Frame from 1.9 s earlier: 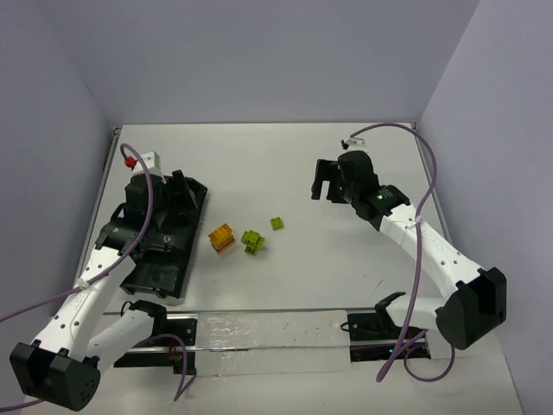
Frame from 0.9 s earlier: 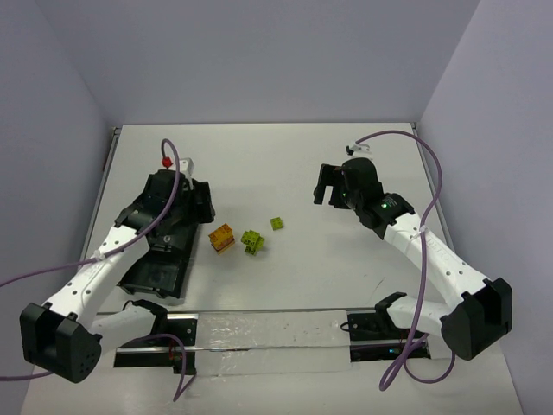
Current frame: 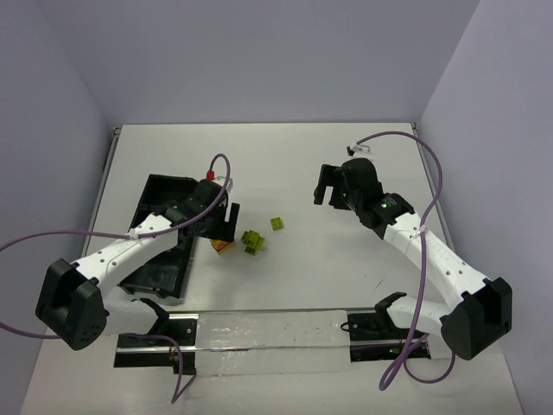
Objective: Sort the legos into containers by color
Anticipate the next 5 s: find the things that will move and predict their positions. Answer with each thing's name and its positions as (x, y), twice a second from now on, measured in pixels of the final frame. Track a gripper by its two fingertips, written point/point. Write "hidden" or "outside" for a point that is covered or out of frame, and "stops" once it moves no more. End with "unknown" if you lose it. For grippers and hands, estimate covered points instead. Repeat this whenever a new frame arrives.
yellow curved lego brick: hidden hidden (220, 238) (220, 239) (228, 215) (234, 190) (238, 173) (240, 174) (239, 173) (217, 168) (174, 178)
rounded yellow lego with orange print: (222, 239) (221, 241) (220, 243) (220, 243) (232, 219) (244, 194) (252, 177) (253, 179) (253, 178) (275, 175) (306, 176)
purple lego plate: (225, 246) (224, 245) (222, 245) (221, 245) (236, 222) (252, 197) (263, 181) (263, 184) (263, 183) (282, 181) (311, 183)
yellow rectangular lego brick: (226, 247) (225, 247) (223, 246) (223, 246) (238, 223) (256, 199) (269, 182) (269, 185) (269, 185) (288, 183) (315, 187)
robot's left gripper: (207, 229)/(232, 235) (212, 229)/(229, 233) (215, 230)/(227, 232) (215, 231)/(228, 233) (222, 219)/(232, 220) (228, 168)/(234, 168) (240, 169)/(243, 170) (242, 172)/(244, 173) (243, 172)/(245, 172) (232, 171)/(235, 172) (169, 175)/(177, 169)
robot's right gripper: (316, 192)/(345, 196) (316, 193)/(345, 197) (316, 194)/(345, 198) (316, 194)/(345, 198) (313, 195)/(341, 198) (277, 196)/(293, 186) (260, 181)/(266, 174) (257, 174)/(257, 171) (252, 177)/(253, 176) (266, 178)/(268, 177) (305, 174)/(313, 175)

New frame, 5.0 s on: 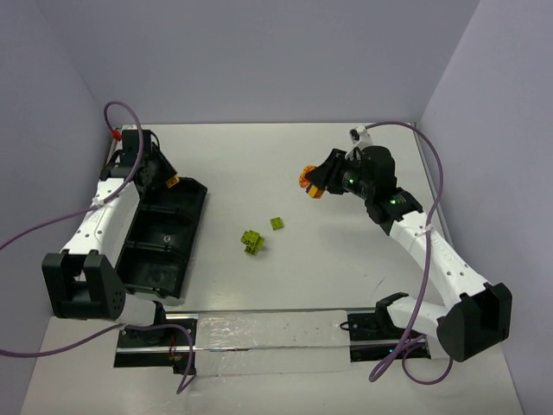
yellow curved lego brick: (170, 179) (165, 184) (178, 190) (184, 200) (184, 202) (184, 202) hidden hidden hidden hidden hidden
rounded yellow lego with orange print: (308, 176) (315, 178) (318, 180) (312, 185) (297, 190) (283, 194) (277, 196) (274, 196) (274, 195) (271, 193) (270, 192)
purple lego plate: (313, 183) (320, 185) (322, 187) (318, 192) (305, 197) (293, 200) (288, 201) (285, 201) (285, 201) (282, 196) (281, 195)
yellow rectangular lego brick: (317, 188) (324, 190) (326, 192) (322, 197) (310, 199) (299, 202) (294, 203) (292, 203) (291, 202) (289, 198) (288, 196)
robot's left gripper: (166, 177)/(174, 172) (155, 186)/(163, 180) (164, 192)/(178, 182) (173, 182)/(194, 170) (219, 174)/(237, 170) (254, 193)/(259, 199) (270, 198)/(269, 206) (275, 200)/(275, 204) (275, 200)/(275, 203) (271, 197)/(271, 199) (271, 196)/(271, 198)
robot's right gripper: (306, 175)/(315, 176) (316, 176)/(326, 178) (317, 178)/(327, 180) (314, 182)/(324, 183) (298, 188)/(306, 187) (282, 192)/(283, 189) (276, 196)/(276, 192) (273, 195)/(274, 192) (271, 192)/(275, 185) (281, 194)/(286, 187) (282, 197)/(284, 192)

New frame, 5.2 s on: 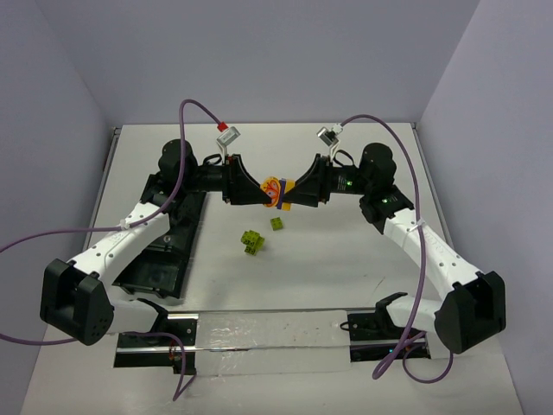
rounded yellow lego with orange print: (270, 192) (267, 191) (242, 181) (178, 172) (168, 187) (173, 194) (169, 198) hidden hidden hidden hidden
purple lego plate: (281, 195) (282, 194) (297, 188) (316, 187) (316, 190) (316, 191) (293, 190) (280, 198) stops
yellow rectangular lego brick: (288, 195) (289, 195) (303, 190) (321, 190) (321, 192) (321, 193) (299, 192) (287, 199) stops
robot's left gripper: (271, 196)/(271, 198) (270, 197)/(270, 199) (244, 180)/(246, 182) (171, 183)/(177, 176) (164, 192)/(170, 185) (163, 200)/(181, 182) (237, 177)/(249, 175) (271, 200)/(276, 205) (278, 203)/(279, 207) stops
robot's right gripper: (282, 196)/(283, 191) (280, 195)/(281, 192) (300, 189)/(306, 188) (316, 188)/(325, 190) (316, 190)/(325, 192) (317, 192)/(325, 193) (292, 191)/(296, 190) (281, 198)/(283, 195) (278, 196)/(280, 194) (278, 196)/(280, 194) (281, 194)/(285, 191)

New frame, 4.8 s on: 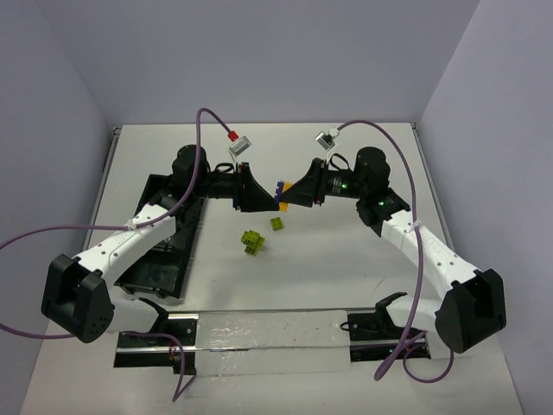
purple lego plate: (279, 195) (279, 195) (280, 192) (256, 180) (184, 186) hidden (165, 237) stops
yellow rectangular lego brick: (285, 197) (286, 197) (284, 197) (297, 195) (304, 197) (304, 198) (298, 199) (284, 197) (268, 201) (261, 203) (221, 189)
robot's left gripper: (278, 203)/(279, 206) (277, 203)/(278, 206) (274, 200)/(276, 203) (254, 189)/(256, 191) (197, 186)/(204, 182) (158, 228)/(165, 222) (155, 243)/(173, 225) (220, 195)/(235, 191) (259, 209)/(264, 215) (263, 211)/(265, 213) (239, 197)/(243, 198)
robot's right gripper: (279, 196)/(282, 193) (283, 192)/(287, 189) (286, 193)/(288, 190) (297, 191)/(303, 190) (305, 195)/(312, 194) (304, 196)/(311, 195) (301, 198)/(308, 198) (285, 192)/(290, 191) (268, 199)/(270, 198) (260, 201)/(262, 200) (274, 181)/(290, 179)

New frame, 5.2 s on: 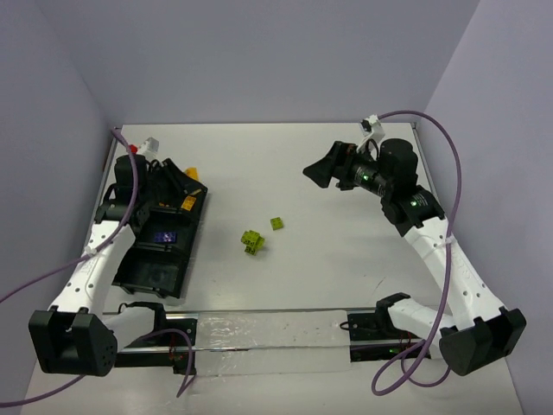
yellow rectangular lego brick: (194, 180) (174, 194) (173, 198) (172, 200) hidden (172, 200) (172, 200) (172, 200) (172, 200) hidden hidden
lime green lego brick: (251, 238) (251, 238) (251, 238) (251, 238) (251, 238) (251, 238) (251, 238) (251, 238) (247, 227) (246, 209) (251, 214)
lime green lego cluster: (253, 245) (253, 245) (253, 245) (253, 245) (253, 245) (253, 245) (253, 245) (253, 245) (252, 233) (256, 216) (264, 221)
robot's left gripper: (194, 188)/(200, 184) (172, 195)/(179, 190) (162, 198)/(183, 183) (187, 186)/(211, 178) (247, 217)/(267, 222) (249, 229)/(267, 237) (248, 230)/(262, 236) (247, 235)/(257, 239) (245, 229)/(253, 231) (247, 211)/(254, 210) (249, 212)/(256, 211)
robot's right gripper: (304, 170)/(326, 170) (307, 178)/(331, 179) (308, 183)/(332, 184) (299, 195)/(324, 194) (293, 209)/(320, 207) (298, 204)/(325, 204) (298, 204)/(325, 204) (298, 205)/(325, 205) (296, 206)/(322, 204) (283, 224)/(300, 207) (261, 228)/(275, 204)

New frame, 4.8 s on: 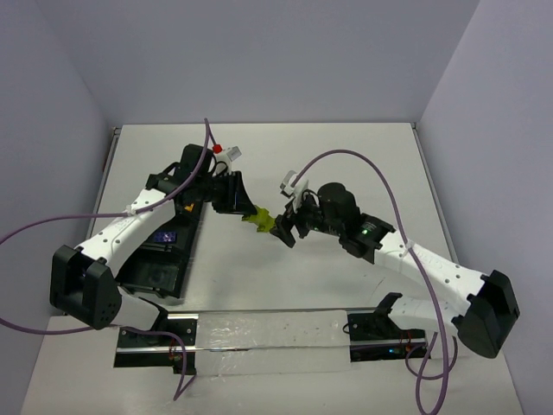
lime green lego brick: (251, 214) (251, 213) (250, 212) (221, 209) (156, 226) (149, 249) (159, 262) (171, 268) stops
lime green lego cluster: (264, 221) (264, 221) (262, 220) (267, 219) (279, 216) (282, 216) (283, 217) (283, 207) (273, 202) stops
robot's left gripper: (249, 212)/(256, 211) (250, 212)/(256, 211) (249, 209)/(255, 208) (228, 198)/(234, 196) (151, 224)/(159, 217) (134, 251)/(140, 242) (138, 276)/(151, 251) (152, 236)/(172, 217) (204, 215)/(225, 209) (240, 218)/(258, 214) (251, 211)/(266, 207)
robot's right gripper: (270, 229)/(285, 206) (255, 223)/(269, 202) (254, 219)/(261, 210) (268, 221)/(276, 213) (278, 216)/(287, 208) (281, 215)/(290, 207) (282, 216)/(291, 209) (282, 207)/(292, 202) (270, 198)/(281, 197) stops

